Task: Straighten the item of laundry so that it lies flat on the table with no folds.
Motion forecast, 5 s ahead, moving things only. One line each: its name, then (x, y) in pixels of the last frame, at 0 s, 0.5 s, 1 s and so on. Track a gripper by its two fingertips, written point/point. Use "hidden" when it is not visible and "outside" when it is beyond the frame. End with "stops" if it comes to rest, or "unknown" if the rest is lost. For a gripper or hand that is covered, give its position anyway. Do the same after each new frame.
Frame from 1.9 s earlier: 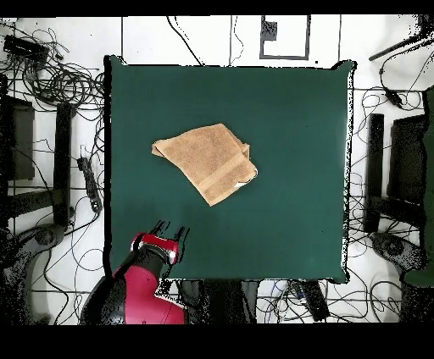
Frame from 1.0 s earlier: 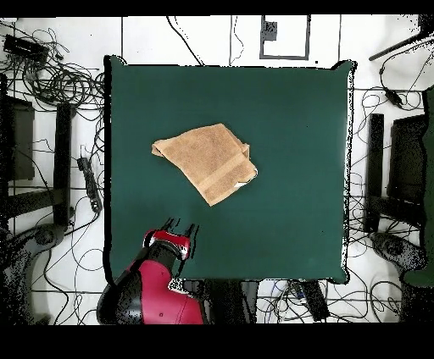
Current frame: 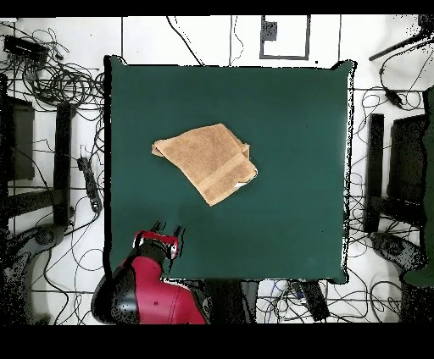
gripper: (163, 222)/(177, 225) (165, 225)/(179, 229) (165, 231)/(179, 235) (166, 234)/(180, 238) (169, 229)/(183, 232) (172, 218)/(186, 220) (178, 201)/(192, 203) (180, 192)/(194, 193) (179, 192)/(193, 193) (184, 194)/(198, 195) (192, 190)/(206, 191)

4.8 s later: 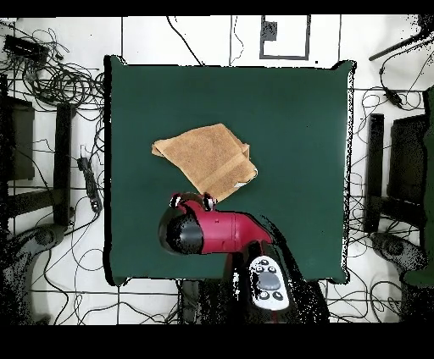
gripper: (189, 193)/(203, 194) (193, 186)/(207, 186) (194, 179)/(208, 179) (188, 180)/(201, 179) (176, 173)/(188, 172) (176, 172)/(188, 170) (181, 169)/(181, 169) stops

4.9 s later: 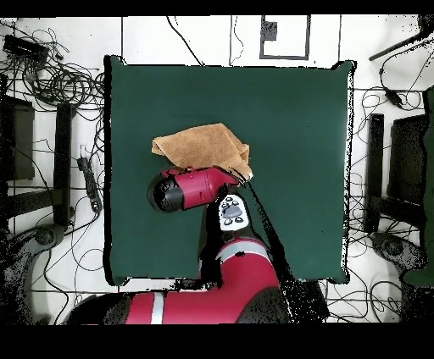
gripper: (181, 170)/(181, 170) (181, 170)/(181, 170) (180, 170)/(180, 170) (180, 172)/(180, 172) (173, 174)/(173, 174) (152, 183)/(152, 183) (146, 190)/(146, 190) (151, 186)/(164, 185) (155, 183)/(169, 183) stops

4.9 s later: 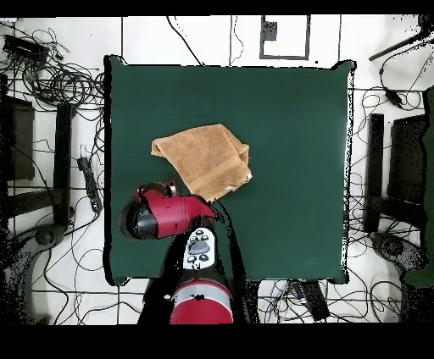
gripper: (157, 182)/(171, 181) (167, 183)/(180, 182) (176, 183)/(189, 182) (178, 184)/(191, 183) (185, 186)/(197, 185) (186, 184)/(198, 183) (186, 183)/(198, 181) (191, 180)/(191, 180) stops

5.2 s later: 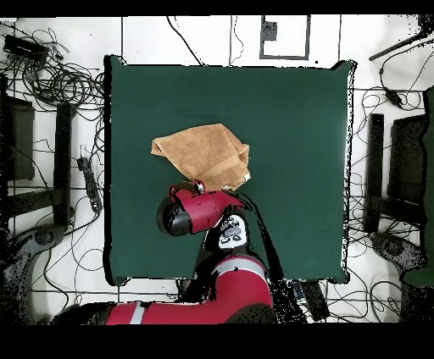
tan towel: (205, 159) (205, 159) (205, 160) (203, 162) (199, 167) (197, 171) (195, 176) (192, 182) (192, 182) (192, 183) (190, 186)
gripper: (191, 180)/(191, 180) (191, 181)/(191, 181) (191, 181)/(191, 181) (184, 183)/(184, 183) (174, 190)/(174, 190) (171, 194)/(171, 194) (167, 198)/(167, 198) (158, 203)/(158, 203) (158, 204)/(158, 204) (158, 205)/(158, 205) (155, 208)/(155, 208)

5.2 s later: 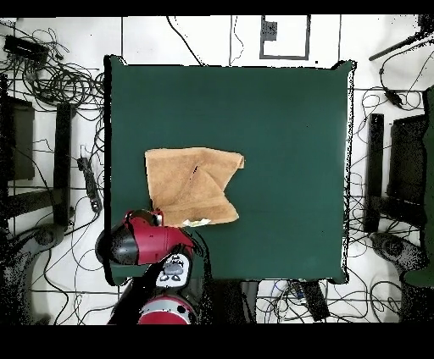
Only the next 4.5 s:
tan towel: (189, 188) (187, 191) (184, 194) (181, 197) (179, 199) stops
gripper: (153, 209)/(153, 209) (150, 211)/(150, 211) (144, 215)/(144, 215) (137, 218)/(137, 218) (133, 218)/(133, 218) (134, 221)/(134, 221) (135, 220)/(135, 220) (128, 216)/(141, 219) (128, 217)/(141, 220) (131, 218)/(144, 221)

